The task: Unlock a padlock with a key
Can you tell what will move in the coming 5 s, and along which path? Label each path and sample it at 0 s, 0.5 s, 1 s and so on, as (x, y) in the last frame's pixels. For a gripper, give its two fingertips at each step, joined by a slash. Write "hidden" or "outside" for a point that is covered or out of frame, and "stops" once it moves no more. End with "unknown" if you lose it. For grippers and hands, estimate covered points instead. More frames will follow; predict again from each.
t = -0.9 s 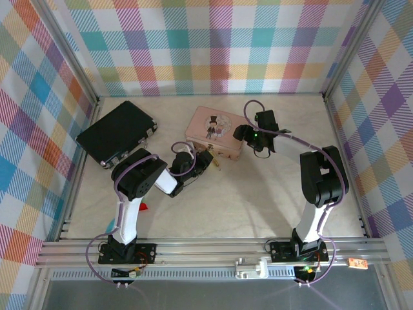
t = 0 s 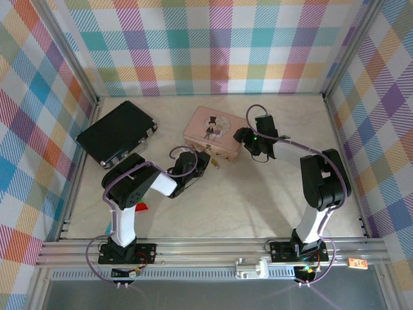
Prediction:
brass padlock with key: (211, 158) (208, 157) (203, 154) (196, 159) (199, 183) (204, 185) (208, 187) stops
robot's left gripper: (208, 153)/(208, 153) (201, 150)/(201, 150) (194, 146)/(194, 146) (193, 150)/(193, 150) (199, 174)/(199, 174) (190, 171)/(209, 170) (148, 147)/(169, 142) (114, 159)/(135, 153) (118, 160)/(138, 156) (127, 153)/(148, 151) (126, 153)/(149, 151)
robot's right gripper: (239, 137)/(248, 145) (239, 138)/(248, 146) (241, 136)/(251, 145) (246, 128)/(264, 133) (265, 149)/(286, 151) (270, 148)/(292, 150) (276, 150)/(298, 152) (277, 152)/(298, 153) (277, 148)/(299, 149) stops

